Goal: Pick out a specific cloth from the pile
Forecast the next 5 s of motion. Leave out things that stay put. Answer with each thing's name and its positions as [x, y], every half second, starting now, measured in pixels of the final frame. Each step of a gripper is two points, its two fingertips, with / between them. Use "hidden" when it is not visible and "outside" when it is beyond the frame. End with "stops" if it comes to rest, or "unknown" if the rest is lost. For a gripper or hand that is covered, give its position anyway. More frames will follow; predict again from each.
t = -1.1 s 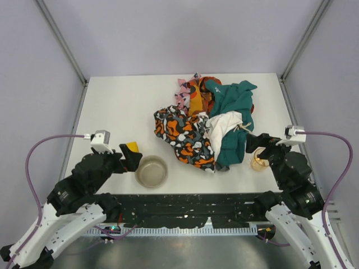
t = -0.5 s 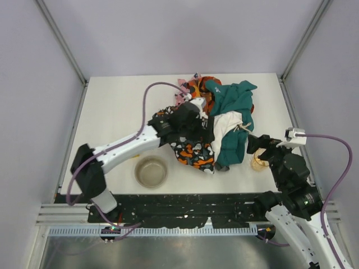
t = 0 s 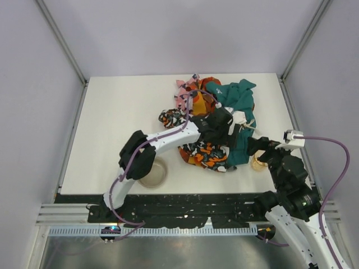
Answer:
grey cloth: [231, 168] [235, 166] [228, 164] [218, 160] [217, 158] [219, 154] [223, 134] [245, 109] [245, 93] [248, 88] [255, 90]
teal cloth: [236, 118] [236, 117] [234, 114] [229, 108] [227, 106] [226, 106] [228, 108] [238, 127] [238, 130] stops
white cloth: [231, 123] [234, 120] [230, 118] [215, 116] [211, 116] [208, 120] [203, 129] [204, 151] [217, 160] [221, 164] [221, 164]
black, orange and white camouflage cloth: [195, 140] [196, 140] [190, 135] [183, 119] [179, 119] [176, 124] [173, 135] [176, 138] [176, 139] [175, 137] [174, 134]
orange and red patterned cloth: [202, 99] [202, 99] [201, 107] [195, 140] [195, 140] [198, 142] [215, 149] [220, 157] [223, 156] stops
pink patterned cloth: [184, 93] [184, 93] [184, 93] hidden hidden hidden [222, 93] [220, 99] stops
left gripper: [232, 146]/[238, 126] [238, 148]/[246, 133] [224, 135]/[229, 129] [195, 101]/[200, 98] [190, 100]/[195, 97] [192, 104]/[197, 101] [204, 110]/[209, 106] [205, 120]/[212, 113] [196, 126]/[201, 106] [201, 141]/[206, 115] [222, 159]/[229, 136]
right gripper: [248, 138]/[250, 155] [249, 138]/[250, 155] [244, 141]/[245, 156] [221, 153]/[226, 165] [218, 158]/[218, 174] [220, 153]/[222, 157] [233, 94]/[236, 99] [266, 18]/[269, 24] [267, 7]/[271, 10] [268, 7]/[271, 10] [271, 23]/[274, 26]

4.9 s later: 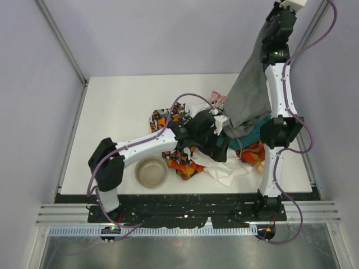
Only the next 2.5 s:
grey cloth: [251, 90] [264, 90] [254, 91] [249, 92] [254, 93] [254, 93]
teal cloth: [238, 131] [240, 129] [233, 122] [231, 120] [232, 121] [234, 122]
white cloth: [221, 164] [221, 164] [212, 156] [209, 153] stops
black, orange and white camouflage cloth: [174, 134] [174, 134] [169, 128] stops
orange and red patterned cloth: [224, 156] [224, 156] [216, 151] stops
left gripper: [221, 161]/[229, 138] [225, 154]/[230, 130] [213, 132]/[213, 110] [208, 127]/[206, 104] [204, 131]/[201, 106] [201, 138]/[197, 111]
right gripper: [268, 19]/[271, 21] [277, 35]/[280, 37] [237, 54]/[241, 57] [239, 66]/[246, 70] [259, 72]/[271, 79] [277, 92]/[289, 101]

